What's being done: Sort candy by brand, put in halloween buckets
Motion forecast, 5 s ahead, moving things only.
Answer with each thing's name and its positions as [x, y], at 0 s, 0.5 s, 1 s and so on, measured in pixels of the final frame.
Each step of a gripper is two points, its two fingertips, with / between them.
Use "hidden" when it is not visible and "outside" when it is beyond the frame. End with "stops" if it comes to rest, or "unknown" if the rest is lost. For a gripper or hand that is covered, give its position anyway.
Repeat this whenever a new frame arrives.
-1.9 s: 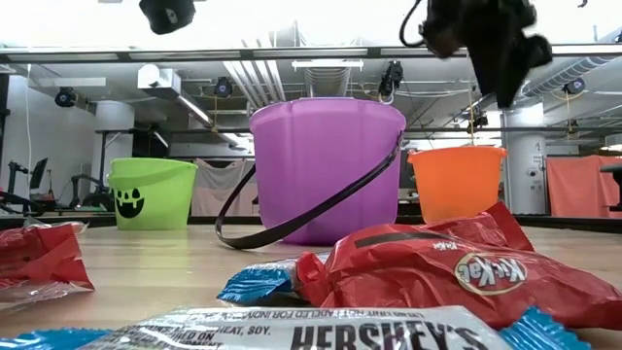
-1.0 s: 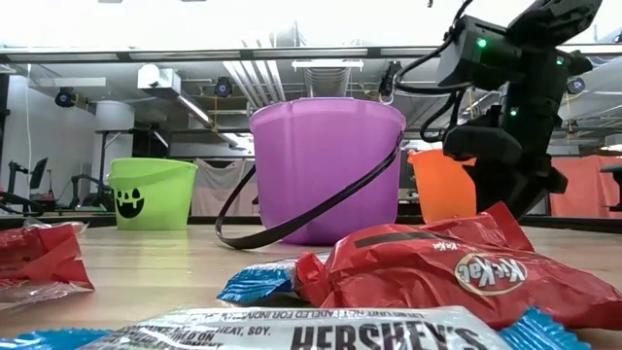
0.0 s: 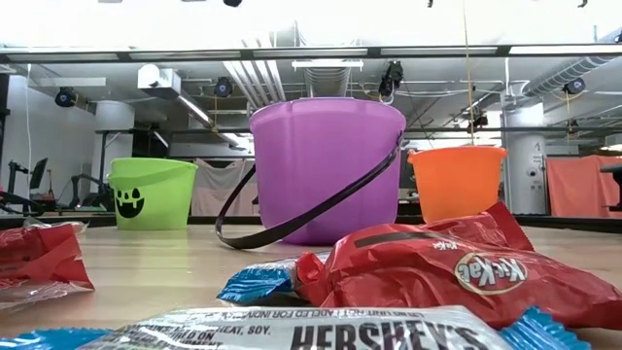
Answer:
red KitKat candy: hidden hidden hidden [226, 47] [143, 153] hidden hidden hidden hidden hidden hidden
robot's left gripper: outside outside outside [223, 41]/[224, 41] [145, 151]/[148, 152] [164, 132]/[175, 129] [209, 31]/[214, 16] [201, 19]/[207, 4] [216, 30]/[223, 16] [225, 33]/[231, 18] outside
robot's right gripper: outside outside outside outside/[344, 9] outside/[342, 15] [422, 39]/[443, 56] [572, 154]/[602, 145] outside outside outside [409, 7]/[409, 7]

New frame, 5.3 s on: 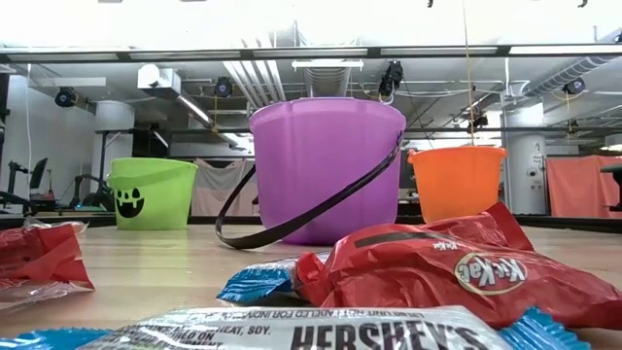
robot's left gripper: outside outside outside outside [152, 133]/[153, 133] [144, 158]/[150, 158] [186, 73]/[192, 63] outside outside stops
robot's right gripper: outside outside outside outside outside outside outside/[602, 224] [517, 273]/[491, 262] [473, 237]/[456, 231] [470, 251]/[435, 243] [468, 282]/[464, 281]

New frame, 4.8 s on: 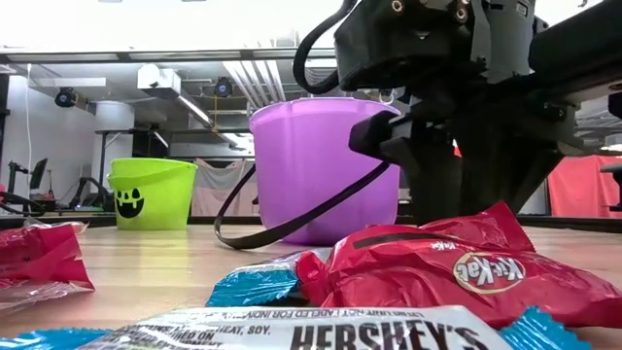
green candy in clear wrapper: hidden hidden [477, 103] [449, 104] hidden hidden hidden hidden hidden hidden hidden
red KitKat candy: [35, 258] [35, 258] [35, 258] [35, 258] [35, 258] [35, 258] [35, 262] [87, 170] [153, 56] [146, 109] [152, 133]
robot's left gripper: outside outside outside outside outside outside outside [4, 185]/outside [161, 59]/[161, 59] [144, 117]/[144, 117] [143, 139]/[152, 138]
robot's right gripper: [476, 288]/[447, 281] [477, 248]/[476, 248] [471, 81]/[472, 82] [462, 118]/[463, 118] [448, 130]/[459, 130] [414, 84]/[427, 94] [410, 89]/[423, 99] [411, 90]/[425, 99] [414, 89]/[428, 99] [413, 84]/[427, 95] [413, 84]/[427, 95]

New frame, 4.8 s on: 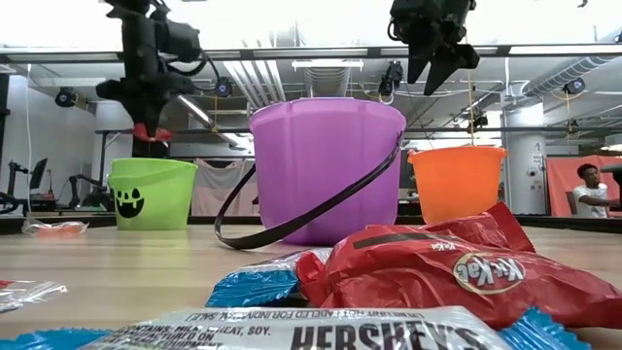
orange candy in clear wrapper: [55, 228] [55, 228] [55, 228] [55, 228] [99, 191] [172, 129] [245, 67] [311, 78] [376, 90] [417, 108] hidden
robot's left gripper: [146, 136]/[149, 136] [128, 107]/[145, 102] [54, 142]/[66, 141] [62, 200]/[63, 206] [55, 229]/[51, 238] [71, 230]/[71, 230] [248, 59]/[248, 59] [350, 62]/[350, 62] [394, 78]/[394, 78] [417, 97]/[417, 97] [427, 121]/[427, 121]
robot's right gripper: [413, 84]/[427, 95] [413, 84]/[427, 95] [404, 82]/[417, 93] [404, 85]/[418, 96] [404, 85]/[418, 96] [405, 85]/[418, 96] [406, 85]/[419, 96] [431, 43]/[446, 58] [434, 14]/[448, 32] [427, 10]/[439, 29] [424, 5]/[436, 25]

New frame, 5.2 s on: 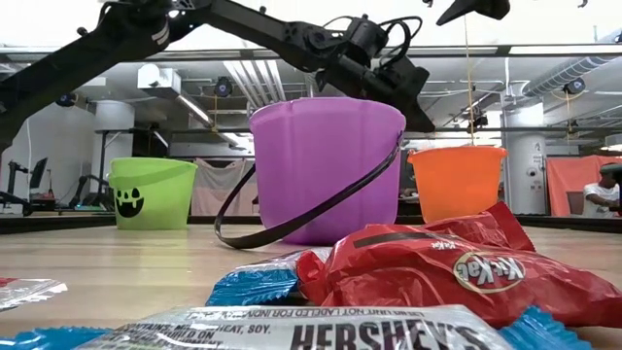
red KitKat candy: hidden hidden hidden hidden hidden [524, 28] [292, 24] [230, 70] [188, 116] hidden hidden
robot's left gripper: [426, 126]/[427, 125] [389, 91]/[393, 87] [277, 38]/[279, 31] [240, 5]/outside [247, 9]/outside outside outside outside outside outside outside
robot's right gripper: [424, 5]/[436, 25] outside/[474, 14] outside outside outside [450, 43]/[452, 46] [290, 16]/[292, 18] [225, 52]/[226, 53] [191, 92]/[193, 93] [180, 135]/[187, 137] [183, 119]/[198, 123]

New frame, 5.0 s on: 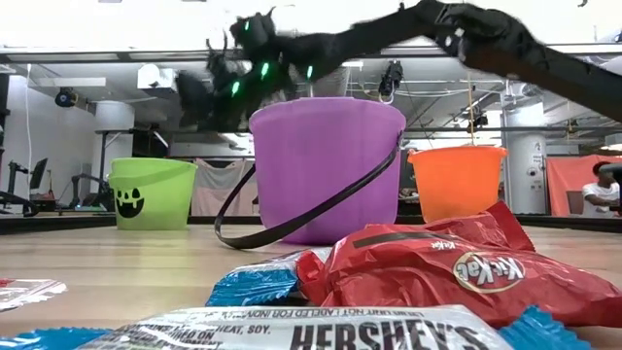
robot's left gripper: outside outside outside outside outside outside outside outside outside outside [64, 7]/[64, 7]
robot's right gripper: [183, 119]/[198, 123] [305, 42]/[312, 50] outside/[327, 4] [330, 17]/[337, 32] [330, 16]/[337, 31] [331, 18]/[338, 33] [331, 18]/[338, 33] [330, 18]/[338, 33] [331, 20]/[339, 34] stops

